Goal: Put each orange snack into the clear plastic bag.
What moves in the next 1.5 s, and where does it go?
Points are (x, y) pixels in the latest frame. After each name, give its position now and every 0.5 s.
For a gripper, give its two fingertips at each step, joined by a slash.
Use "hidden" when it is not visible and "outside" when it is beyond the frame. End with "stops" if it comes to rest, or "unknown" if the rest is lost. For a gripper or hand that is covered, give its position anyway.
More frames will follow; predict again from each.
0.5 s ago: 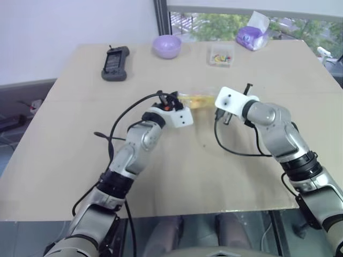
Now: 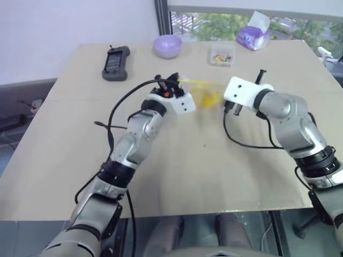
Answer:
clear plastic bag with yellow zipper: (203, 93) (208, 79) (210, 115) (213, 121)
round orange snack: (207, 97) (212, 84) (215, 116) (217, 118)
left gripper: (178, 79)/(180, 81) (180, 63)/(182, 65) (180, 124)/(182, 126) (162, 130)/(169, 142)
right gripper: (228, 84)/(227, 86) (238, 65)/(237, 67) (241, 127)/(239, 131) (263, 134)/(256, 149)

